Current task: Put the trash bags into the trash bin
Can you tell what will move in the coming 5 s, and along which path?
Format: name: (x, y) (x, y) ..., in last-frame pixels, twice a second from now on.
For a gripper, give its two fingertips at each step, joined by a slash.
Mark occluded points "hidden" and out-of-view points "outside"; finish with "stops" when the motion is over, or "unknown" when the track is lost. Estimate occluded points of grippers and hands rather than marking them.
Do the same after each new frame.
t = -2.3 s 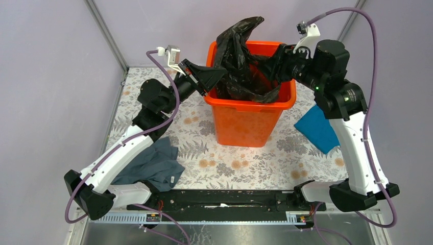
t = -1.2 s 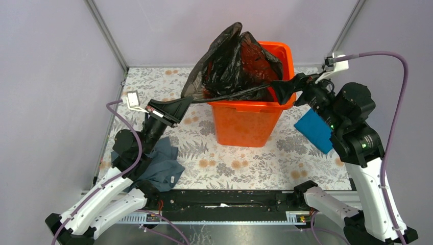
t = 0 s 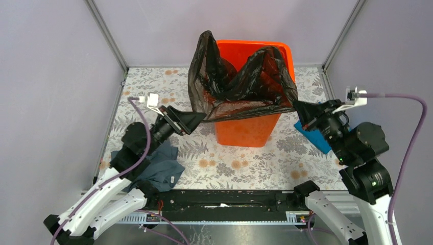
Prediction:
black trash bag: (238, 85) (238, 90) (237, 92) (237, 94) (237, 94) (237, 94) (240, 92) (243, 90) (244, 92) (241, 95) (240, 95)
robot's left gripper: (197, 112)/(205, 113) (195, 100)/(205, 99) (202, 102)/(203, 102) (206, 104)/(206, 104) (206, 105)/(206, 105) (206, 106)/(206, 106) (207, 110)/(207, 110) (197, 114)/(207, 114) (173, 78)/(193, 86) (198, 66)/(219, 78) (186, 61)/(203, 67)
robot's right gripper: (294, 100)/(294, 100) (290, 122)/(290, 122) (288, 108)/(311, 95) (228, 63)/(241, 46) (207, 86)/(225, 66) (222, 88)/(231, 80) (246, 45)/(246, 45) (239, 38)/(250, 33) (275, 50)/(305, 41) (261, 87)/(283, 71) (266, 115)/(281, 89)

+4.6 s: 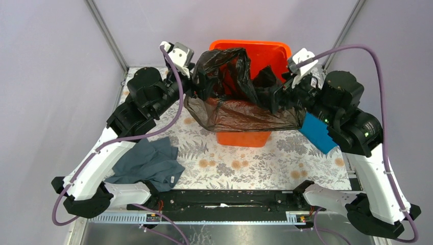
black trash bag: (241, 95) (240, 95) (240, 94) (243, 88) (248, 75) (249, 66) (249, 73) stops
robot's left gripper: (196, 64)/(216, 76) (186, 61)/(202, 67) (192, 56)/(198, 58) (202, 47)/(202, 47) (194, 37)/(194, 37) (204, 48)/(204, 48) (203, 49)/(203, 49) (195, 41)/(199, 41) (184, 40)/(199, 41) (190, 41)/(193, 41) (202, 41)/(202, 41)
robot's right gripper: (260, 92)/(281, 75) (267, 118)/(281, 91) (259, 101)/(273, 80) (277, 62)/(277, 62) (300, 44)/(300, 44) (293, 55)/(303, 55) (285, 54)/(306, 51) (282, 49)/(298, 41) (277, 46)/(292, 36) (276, 48)/(286, 41) (283, 43)/(283, 43)

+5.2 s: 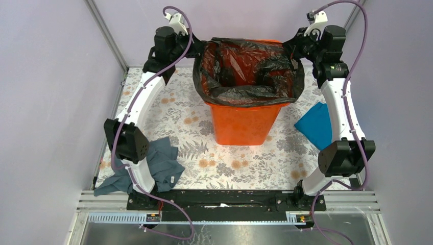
robot's left gripper: (206, 44)/(206, 44) (204, 57)/(204, 57) (206, 65)/(207, 64) (202, 64)/(203, 64) (178, 74)/(191, 70) (172, 70)/(184, 65) (196, 78)/(207, 74) (203, 78)/(204, 77) (203, 97)/(203, 97) (205, 107)/(205, 107) (206, 116)/(207, 116)
robot's right gripper: (283, 44)/(283, 44) (284, 43)/(284, 43) (287, 44)/(287, 44) (286, 69)/(288, 69) (308, 62)/(329, 71) (296, 76)/(314, 80) (289, 75)/(301, 82) (292, 84)/(292, 84) (296, 97)/(296, 97) (293, 110)/(293, 110) (284, 117)/(290, 120)

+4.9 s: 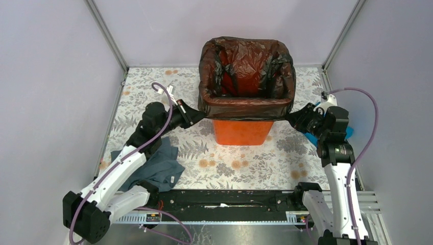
black trash bag: (247, 79) (247, 80) (247, 81) (247, 81) (247, 83) (247, 84) (247, 85) (245, 86) (242, 88) stops
robot's left gripper: (206, 114)/(206, 114) (186, 108)/(192, 103) (193, 86)/(190, 77) (206, 84)/(204, 79) (209, 86)/(209, 86) (211, 102)/(211, 102) (204, 100)/(207, 98) (198, 102)/(204, 97) (194, 106)/(202, 101) (179, 98)/(192, 96) (190, 77)/(199, 75)
robot's right gripper: (286, 115)/(288, 116) (295, 98)/(311, 104) (296, 64)/(310, 72) (290, 65)/(293, 71) (285, 78)/(285, 78) (279, 96)/(279, 96) (288, 94)/(300, 103) (280, 106)/(287, 115) (268, 126)/(273, 133) (296, 86)/(312, 94) (235, 56)/(254, 52)

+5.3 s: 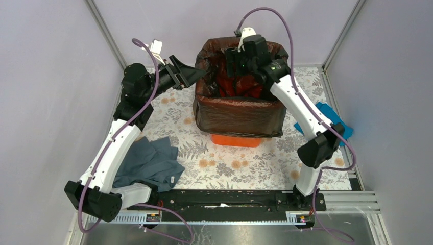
black trash bag: (241, 87) (241, 87) (241, 87) (241, 87) (242, 87) (242, 87) (242, 87) (242, 87) (242, 85) (253, 75) (290, 52)
orange trash bin: (240, 92) (240, 92) (241, 91) (241, 91) (241, 91) (241, 91) (241, 91) (241, 91) (241, 89) (252, 79) (289, 58)
robot's left gripper: (198, 72)/(205, 71) (198, 73)/(207, 73) (183, 78)/(196, 79) (182, 86)/(196, 86) (181, 87)/(195, 88) (190, 88)/(202, 88) (190, 89)/(202, 89) (205, 87)/(213, 85) (176, 89)/(193, 89) (162, 102)/(180, 103) (166, 106)/(184, 107)
robot's right gripper: (227, 68)/(244, 64) (230, 88)/(244, 83) (234, 79)/(254, 72) (228, 112)/(244, 103) (228, 116)/(243, 107) (220, 85)/(239, 77) (271, 84)/(297, 81) (273, 92)/(292, 92) (283, 86)/(288, 86) (287, 73)/(292, 74) (328, 56)/(333, 58)

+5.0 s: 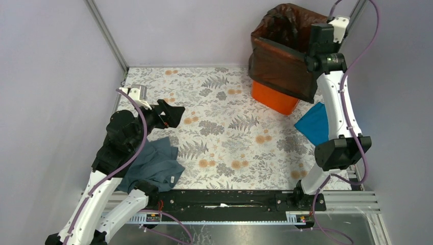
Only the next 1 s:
black trash bag: (290, 52) (300, 53) (302, 53)
orange trash bin: (289, 58) (298, 58) (300, 58)
robot's right gripper: (328, 56)/(333, 58) (322, 52)/(347, 60) (287, 105)/(303, 105)

